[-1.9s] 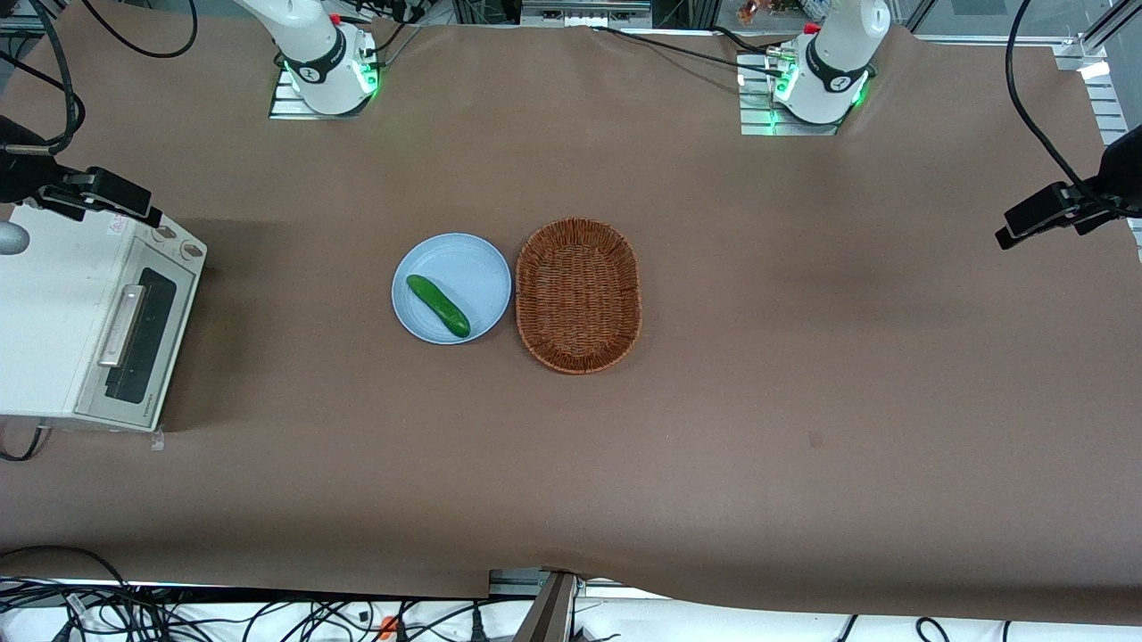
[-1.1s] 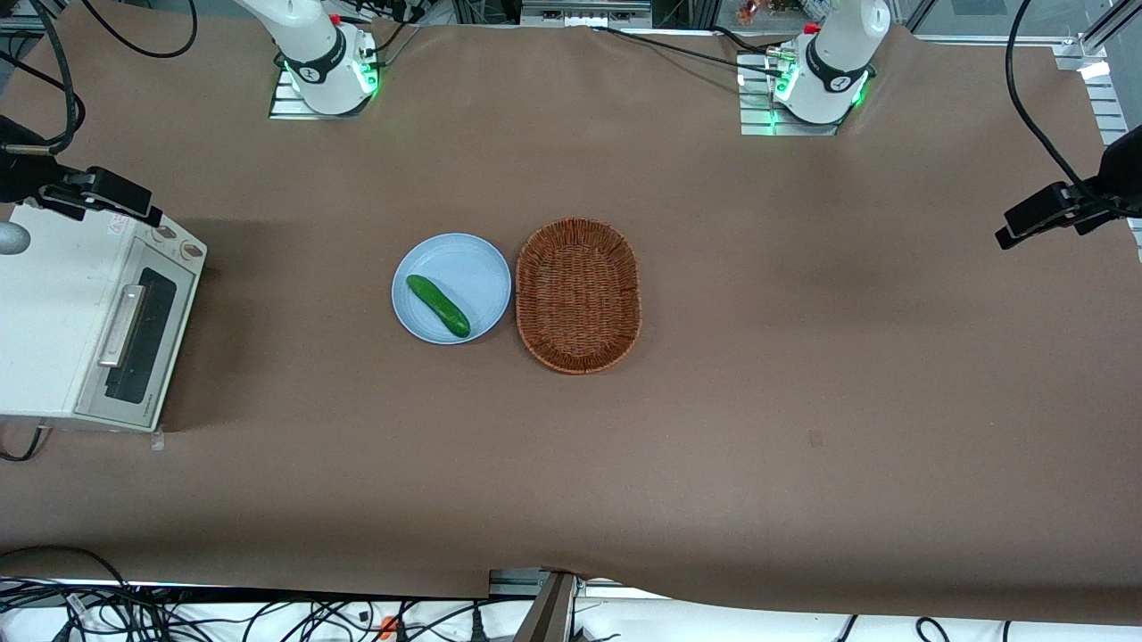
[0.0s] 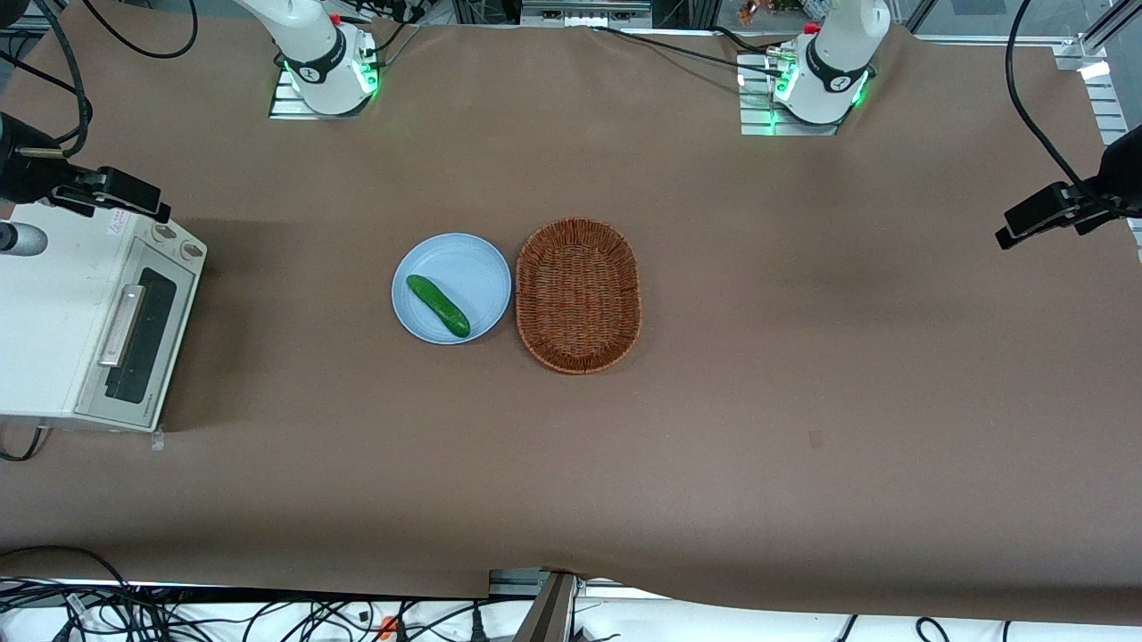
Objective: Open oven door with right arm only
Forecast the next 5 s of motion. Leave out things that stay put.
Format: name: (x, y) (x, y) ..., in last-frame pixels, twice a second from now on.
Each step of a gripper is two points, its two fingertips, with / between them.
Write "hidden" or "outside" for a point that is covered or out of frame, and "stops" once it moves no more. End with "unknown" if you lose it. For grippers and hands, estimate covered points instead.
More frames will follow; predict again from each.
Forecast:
gripper: (96, 211)/(163, 216) (118, 214)/(184, 217) (137, 220)/(200, 223) (186, 236)/(211, 237) (225, 267)/(226, 267) (217, 271)/(218, 271) (195, 295)/(195, 294) (162, 309)/(163, 309) (135, 307)/(135, 307) (125, 313)/(126, 313) (120, 314)/(121, 314)

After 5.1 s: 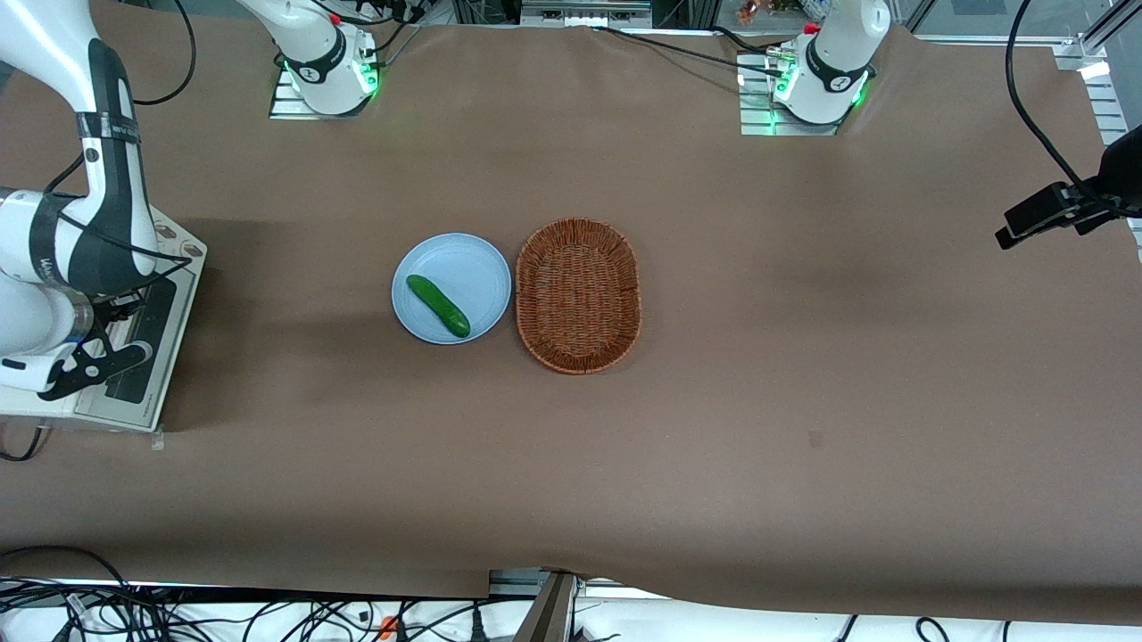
oven door with glass window: (139, 333) (139, 333) (139, 333) (139, 333) (139, 333) (139, 333) (140, 333) (148, 333) (166, 335) (187, 339) (205, 346)
gripper: (121, 315)/(122, 315) (121, 318)/(122, 318) (117, 319)/(118, 319) (121, 321)/(121, 321) (119, 320)/(120, 320) (120, 320)/(120, 319) (121, 320)/(121, 320) (152, 324)/(152, 324) (197, 333)/(197, 333) (238, 344)/(238, 344) (264, 353)/(264, 353)

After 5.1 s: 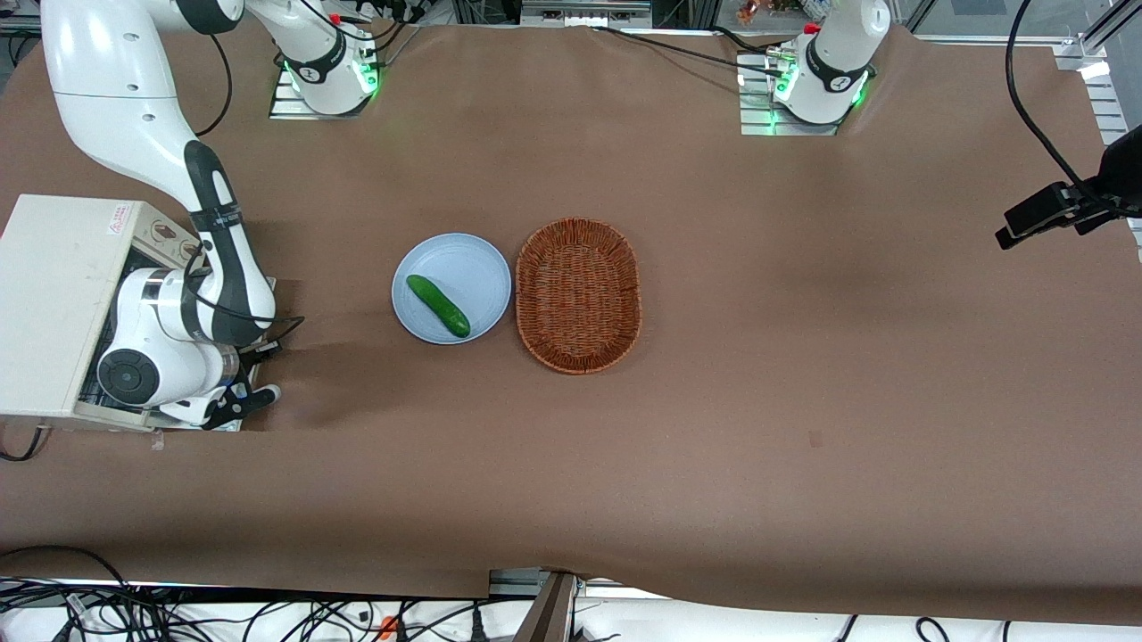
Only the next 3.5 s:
gripper: (266, 354)/(267, 353) (271, 345)/(272, 345) (296, 335)/(297, 335) (265, 339)/(282, 337) (193, 304)/(247, 291) (155, 277)/(216, 265) (86, 233)/(155, 237) (45, 218)/(118, 225)

